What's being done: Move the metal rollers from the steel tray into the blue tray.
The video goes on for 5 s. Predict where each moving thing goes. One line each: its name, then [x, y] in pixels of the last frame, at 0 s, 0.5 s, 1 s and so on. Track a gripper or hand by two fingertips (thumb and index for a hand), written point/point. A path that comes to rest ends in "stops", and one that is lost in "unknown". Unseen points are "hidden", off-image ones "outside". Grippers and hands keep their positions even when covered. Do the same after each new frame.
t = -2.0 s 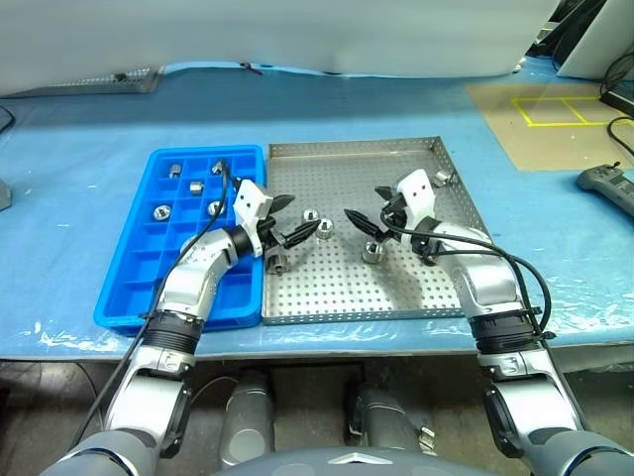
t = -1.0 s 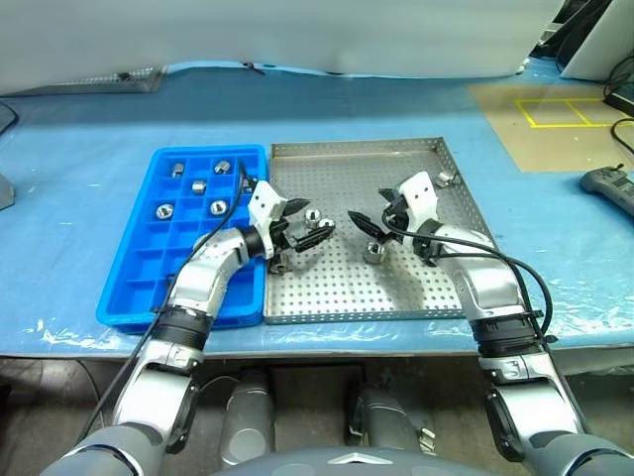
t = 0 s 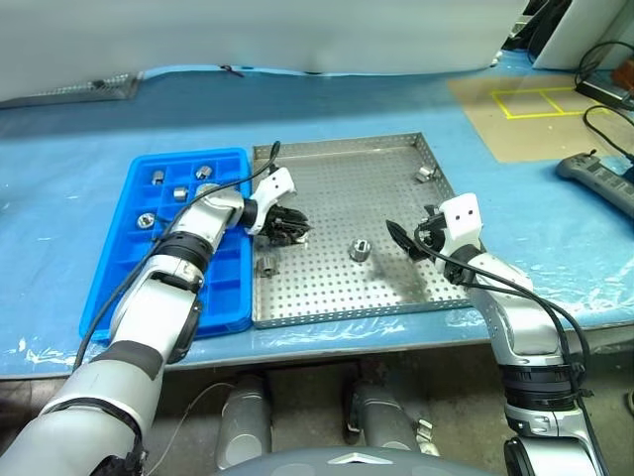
metal roller: hidden hidden [285, 226] [286, 226] [287, 226] [302, 225] [304, 224] [305, 224] [308, 224] hidden [311, 226]
metal roller: [298, 236] [298, 237] [297, 238] [299, 237] [299, 237] [306, 239] [310, 238] stops
left gripper: [306, 218]/[310, 228] [303, 209]/[308, 221] [300, 200]/[306, 214] [282, 191]/[284, 207] [292, 220]/[287, 235] [308, 219]/[299, 225] [306, 203]/[307, 216] [306, 191]/[305, 219] [310, 220]/[288, 238] [315, 226]/[295, 238] [317, 210]/[298, 220]
right gripper: [386, 220]/[425, 206] [379, 218]/[416, 204] [372, 217]/[408, 202] [369, 216]/[404, 201] [371, 218]/[407, 204] [371, 217]/[408, 204] [359, 202]/[395, 189] [354, 196]/[388, 182] [356, 199]/[391, 187] [363, 203]/[399, 192] [362, 203]/[398, 194]

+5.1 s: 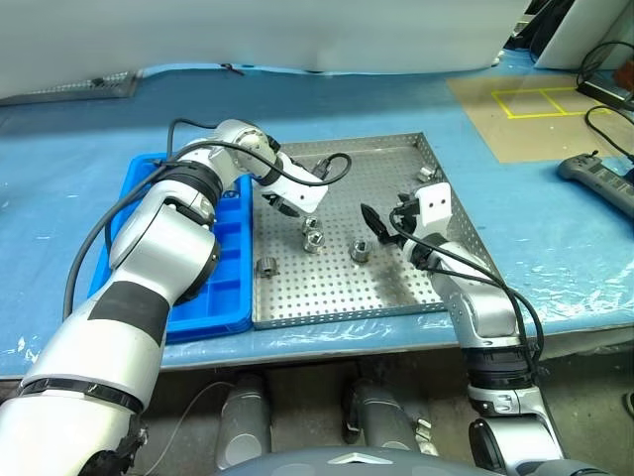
metal roller: [311, 226] [311, 226] [308, 228] [308, 225] [308, 225] [307, 226] hidden [317, 224] [325, 225] [324, 225] hidden
metal roller: [314, 241] [314, 241] [309, 242] [309, 242] [309, 242] [307, 241] [308, 242] [330, 235] [339, 236] [338, 236] hidden
metal roller: [360, 250] [360, 250] [357, 250] [357, 250] [357, 250] [356, 250] [351, 249] [346, 247] [353, 248] [352, 248] [346, 247]
left gripper: [317, 206]/[298, 216] [319, 212]/[298, 221] [322, 215]/[302, 222] [321, 209]/[304, 216] [317, 204]/[297, 212] [319, 220]/[296, 230] [324, 221]/[304, 235] [347, 176]/[347, 187] [316, 192]/[315, 210] [331, 215]/[315, 235] [337, 230]/[320, 245]
right gripper: [362, 203]/[398, 194] [355, 207]/[392, 199] [353, 207]/[390, 201] [355, 210]/[392, 205] [354, 210]/[392, 205] [355, 213]/[394, 208] [359, 212]/[396, 207] [364, 197]/[400, 197] [362, 184]/[398, 186] [365, 197]/[400, 200] [382, 201]/[420, 207]
human hand on the right: outside outside outside outside outside outside outside [622, 281]/[630, 273] [630, 293]/[625, 277] [623, 288]/[620, 274] [595, 271]/[604, 262]

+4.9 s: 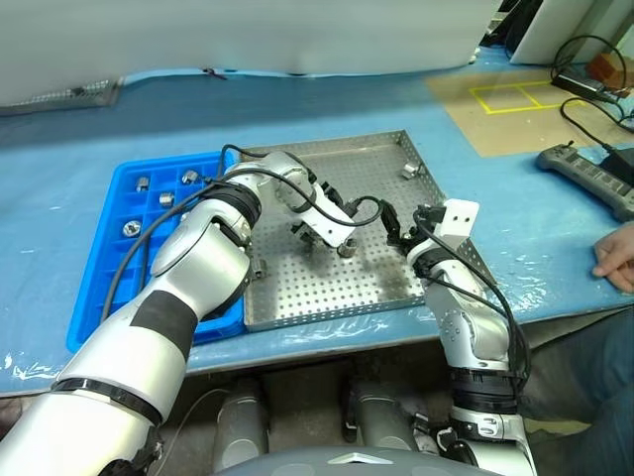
metal roller: hidden hidden [332, 217] [345, 190] [364, 197] [375, 182] [392, 149] [369, 158] [363, 153] [348, 152] [325, 149]
metal roller: hidden hidden [341, 217] [352, 180] [372, 185] [383, 174] [399, 145] [377, 154] [372, 151] [357, 153] [333, 150]
metal roller: [347, 247] [346, 240] [350, 212] [358, 171] [378, 172] [392, 165] [408, 143] [387, 150] [383, 148] [378, 151] hidden
metal roller: [257, 269] [255, 270] [256, 270] [260, 269] [260, 269] [260, 269] [264, 268] stops
left gripper: [337, 230]/[318, 245] [336, 229]/[324, 242] [336, 214]/[331, 227] [343, 190]/[347, 201] [364, 198]/[368, 206] [358, 196]/[362, 203] [343, 183]/[346, 186] [349, 166]/[351, 169] [355, 143]/[359, 161] [347, 131]/[353, 167] [322, 130]/[327, 154]
right gripper: [381, 200]/[419, 206] [382, 200]/[419, 206] [378, 183]/[407, 189] [372, 158]/[388, 167] [356, 161]/[376, 174] [381, 148]/[389, 160] [414, 111]/[415, 127] [387, 120]/[391, 134] [388, 114]/[388, 131] [395, 115]/[394, 132] [431, 111]/[427, 126]
human hand on the right: [595, 273]/[605, 264] [595, 268]/[603, 260] [599, 269]/[608, 262] [606, 275]/[614, 266] [607, 277]/[615, 268] [608, 277]/[616, 268] [616, 282]/[624, 272] [623, 287]/[629, 277] stops

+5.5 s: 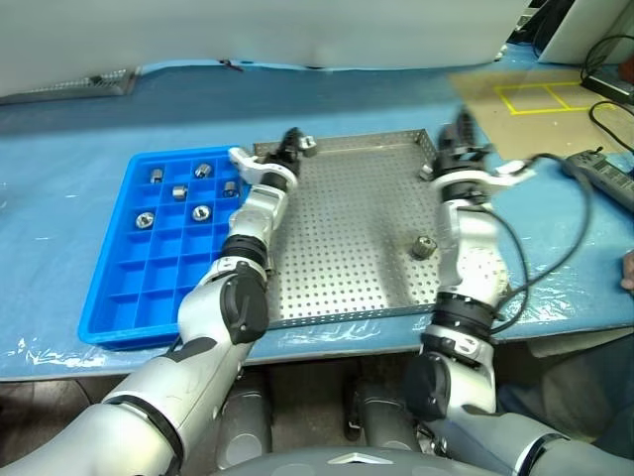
metal roller: [302, 146] [285, 145] [300, 139] [332, 146] [337, 150] [319, 132] [273, 114] [239, 96] [221, 87] [226, 94] [181, 142]
metal roller: [309, 147] [291, 145] [306, 140] [338, 147] [344, 151] [342, 156] [339, 194] [348, 244] [346, 276] [343, 279] [348, 282]
left gripper: [296, 129]/[301, 142] [276, 126]/[281, 139] [292, 116]/[297, 130] [327, 118]/[331, 134] [340, 127]/[341, 141] [320, 113]/[322, 126] [270, 97]/[275, 108] [233, 78]/[240, 89] [214, 67]/[221, 79] [220, 75]/[227, 87] [185, 133]/[191, 144]
right gripper: [466, 108]/[460, 121] [426, 151]/[427, 159] [325, 206]/[335, 212] [344, 132]/[348, 145] [344, 141]/[348, 152] [344, 146]/[344, 158] [335, 187]/[338, 195] [339, 238]/[345, 245] [339, 268]/[343, 275] [323, 219]/[335, 211] [315, 186]/[328, 186]

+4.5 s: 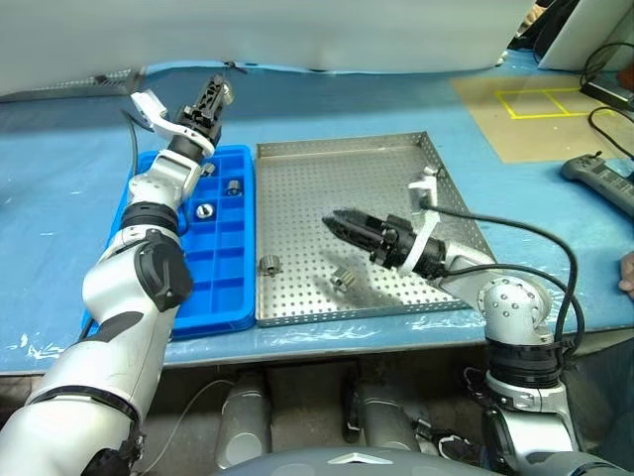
metal roller: [226, 94] [181, 142] [146, 215] [157, 248] [158, 260] hidden hidden hidden hidden hidden hidden
metal roller: [343, 279] [348, 282] [364, 283] [368, 285] [362, 282] [337, 278] [334, 278] [332, 278] [330, 278] [336, 278] [339, 279]
metal roller: hidden [354, 220] [371, 222] [376, 223] [371, 220] [341, 217] [338, 217] [335, 217] [333, 217] [340, 218] [344, 218]
metal roller: [269, 265] [274, 263] [292, 259] [295, 260] [290, 260] [264, 266] [261, 267] [259, 269] [257, 271] [262, 269] [266, 267]
left gripper: [220, 75]/[227, 87] [185, 133]/[191, 144] [143, 206]/[162, 212] [142, 229]/[170, 235] [253, 163]/[270, 193] [296, 200]/[291, 230] [275, 220]/[264, 245] [270, 246]/[264, 264] [266, 267]/[265, 279] [264, 243]/[261, 259] [267, 232]/[263, 250]
right gripper: [323, 219]/[335, 211] [315, 186]/[328, 186] [297, 166]/[310, 167] [304, 159]/[316, 160] [347, 159]/[359, 161] [396, 169]/[407, 173] [404, 172]/[415, 176] [402, 172]/[413, 176] [401, 172]/[412, 176] [383, 173]/[394, 178] [367, 176]/[378, 180]
human hand: outside outside outside outside outside outside outside outside outside [565, 405]/[554, 416] [566, 385]/[553, 395]
human hand on the right: [621, 286]/[628, 276] [628, 295]/[632, 283] outside outside outside [631, 295]/[631, 280] outside outside outside outside outside

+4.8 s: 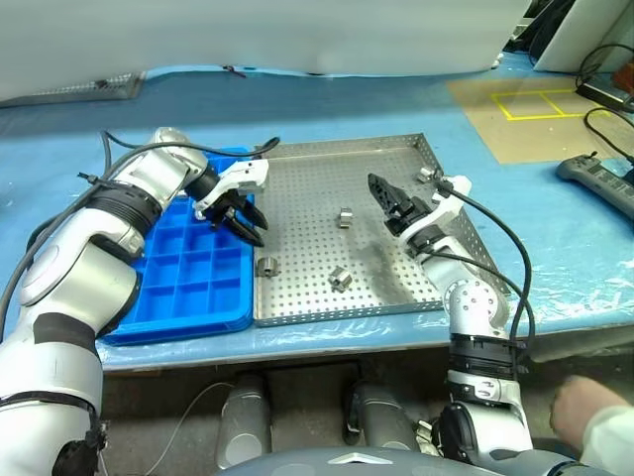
metal roller: hidden hidden hidden hidden hidden hidden [157, 260] hidden [122, 287] stops
metal roller: [340, 279] [339, 279] [338, 279] [335, 278] [333, 279] [347, 281] [358, 283] [351, 282] [337, 279] [328, 275] hidden
metal roller: [266, 267] [265, 267] [264, 268] [267, 270] [279, 202] [236, 178] [187, 207] hidden [161, 245] stops
left gripper: [266, 228]/[263, 246] [268, 238]/[263, 256] [269, 248]/[263, 266] [271, 261]/[264, 279] [285, 197]/[284, 210] [243, 174]/[249, 181] [209, 200]/[219, 208] [290, 191]/[302, 207] [337, 229]/[335, 257] [350, 248]/[341, 272] [337, 212]/[344, 235]
right gripper: [369, 175]/[380, 178] [364, 179]/[375, 183] [359, 183]/[370, 188] [363, 185]/[374, 191] [355, 177]/[365, 182] [328, 176]/[339, 179] [310, 182]/[323, 184] [337, 183]/[349, 186] [380, 185]/[391, 189] [400, 185]/[410, 190] [393, 184]/[404, 189]
human hand: [569, 383]/[556, 395] [561, 387]/[550, 396] [554, 392]/[544, 398] [536, 387]/[527, 394] [538, 402]/[527, 409] outside outside [483, 234]/[469, 220] [394, 253]/[384, 256] [336, 264]/[328, 275] [327, 269]/[319, 280]
human hand on the right: outside outside [627, 261]/[626, 249] [617, 248]/[620, 249] [614, 242]/[619, 252] outside outside outside outside outside outside

